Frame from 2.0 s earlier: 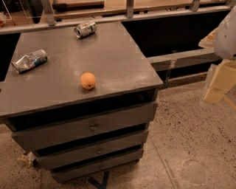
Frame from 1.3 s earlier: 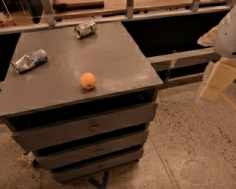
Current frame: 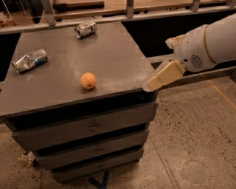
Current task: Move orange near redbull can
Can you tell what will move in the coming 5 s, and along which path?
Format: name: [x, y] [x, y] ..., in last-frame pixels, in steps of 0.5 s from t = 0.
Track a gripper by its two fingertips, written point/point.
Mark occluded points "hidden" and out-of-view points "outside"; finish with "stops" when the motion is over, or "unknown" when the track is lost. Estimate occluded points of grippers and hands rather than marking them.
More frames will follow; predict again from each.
robot gripper: [145, 89]/[167, 42] [142, 91]/[165, 46] [134, 95]/[157, 52] [123, 100]/[146, 59] [113, 102]/[135, 61] [103, 101]/[124, 62] [94, 100]/[113, 63] [88, 99]/[107, 63] [83, 97]/[102, 64] [79, 95]/[97, 65] [79, 88]/[89, 70]

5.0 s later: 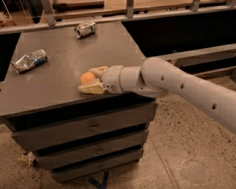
orange: [88, 80] [85, 76] [79, 70] [72, 64] [63, 58] [56, 55] [50, 56] [48, 59] [48, 60] stops
robot gripper: [79, 88]/[89, 70] [76, 83]/[85, 68] [71, 76]/[80, 63] [63, 69]/[73, 57] [55, 63]/[65, 52] [48, 59]/[58, 49] [41, 61]/[51, 51] [39, 63]/[50, 53] [39, 64]/[49, 54] [38, 66]/[53, 52] [33, 73]/[63, 47]

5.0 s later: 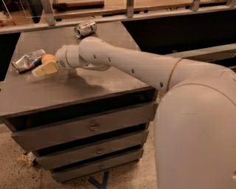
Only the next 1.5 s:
robot gripper: [33, 73]/[63, 47] [34, 73]/[65, 47] [45, 72]/[73, 44] [54, 70]/[80, 42]

